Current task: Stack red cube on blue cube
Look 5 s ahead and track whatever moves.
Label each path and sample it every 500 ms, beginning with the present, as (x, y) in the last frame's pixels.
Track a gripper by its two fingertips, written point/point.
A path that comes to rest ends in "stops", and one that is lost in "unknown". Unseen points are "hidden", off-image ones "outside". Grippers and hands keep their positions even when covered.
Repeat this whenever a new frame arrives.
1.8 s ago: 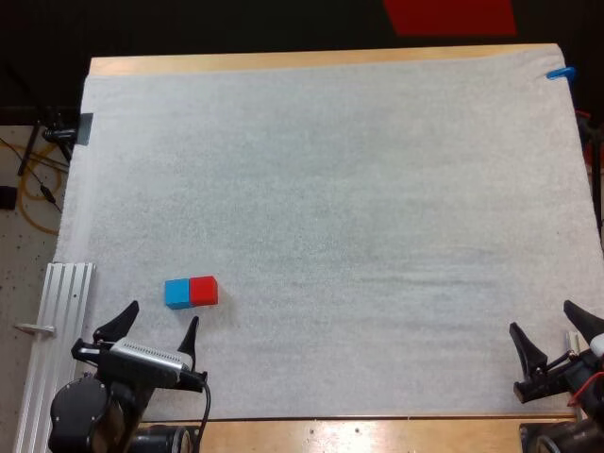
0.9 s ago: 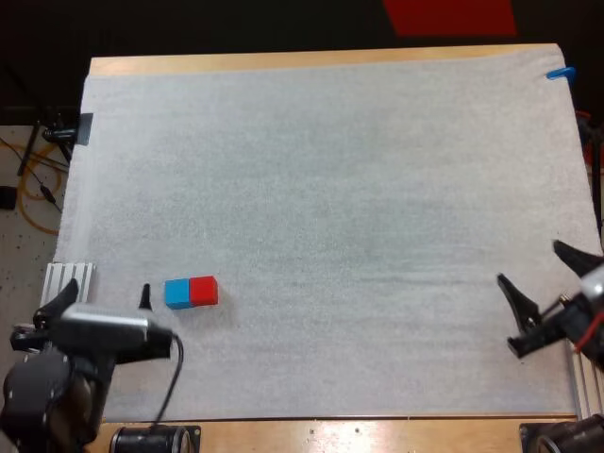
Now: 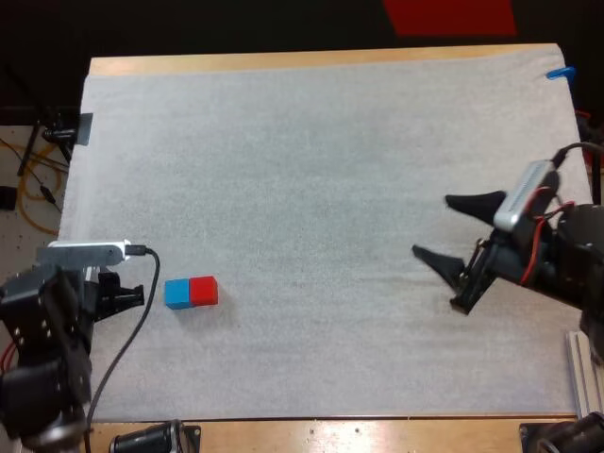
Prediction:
blue cube: (177, 293) (177, 293) (177, 293) (182, 293) (202, 293) (242, 297) (265, 303) stops
red cube: (204, 291) (204, 291) (204, 291) (208, 291) (227, 292) (267, 298) (291, 306) stops
robot's left gripper: (52, 274)/(100, 263) (113, 264)/(113, 264) (140, 272)/(140, 272) (159, 285)/(159, 285) (185, 278)/(185, 278) (239, 286)/(239, 286) (250, 278)/(250, 278) (227, 297)/(227, 297) (211, 336)/(211, 336) (212, 344)/(212, 344) (213, 344)/(213, 344)
robot's right gripper: (416, 254)/(440, 199) (390, 271)/(408, 216) (391, 269)/(410, 215) (392, 266)/(412, 212) (392, 266)/(412, 212) (392, 266)/(412, 212) (392, 266)/(412, 212) (383, 268)/(403, 216) (338, 316)/(344, 265) (309, 319)/(314, 272) (296, 318)/(302, 274)

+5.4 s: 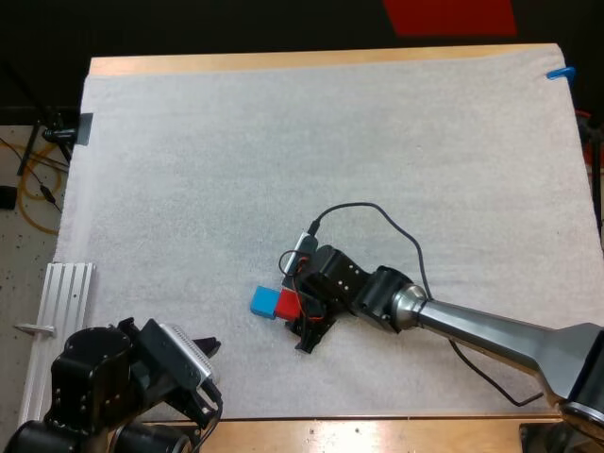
red cube: (291, 306) (290, 298) (285, 289) (268, 296) stops
robot's left gripper: (213, 344)/(213, 344) (213, 344)/(213, 344) (213, 344)/(213, 344) (213, 344)/(213, 344) (213, 344)/(213, 344) (213, 344)/(213, 344) (206, 341)/(206, 341) (186, 288)/(186, 288) (136, 236)/(150, 237) (119, 226)/(165, 227) (98, 247)/(150, 250)
robot's right gripper: (294, 324)/(299, 282) (295, 315)/(299, 289) (293, 303)/(299, 276) (268, 309)/(274, 282) (270, 312)/(275, 286) (267, 314)/(273, 283) (263, 306)/(271, 269) (299, 226)/(318, 191) (437, 144)/(473, 121) (600, 126)/outside (581, 199)/outside

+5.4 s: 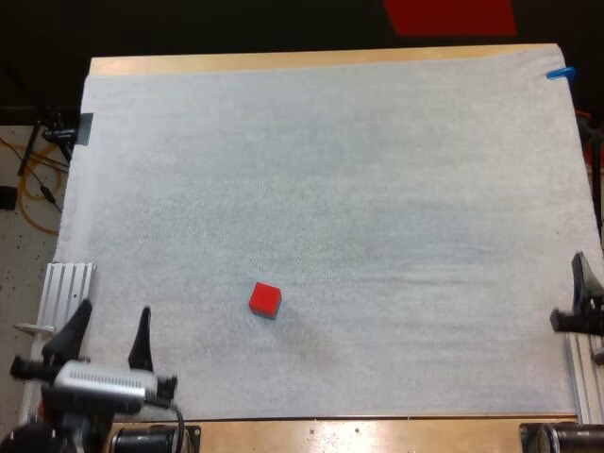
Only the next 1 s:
robot's left gripper: (89, 312)/(143, 316) (107, 344)/(157, 347) (107, 330)/(156, 331)
robot's right gripper: (576, 264)/outside (572, 319)/outside (557, 313)/outside

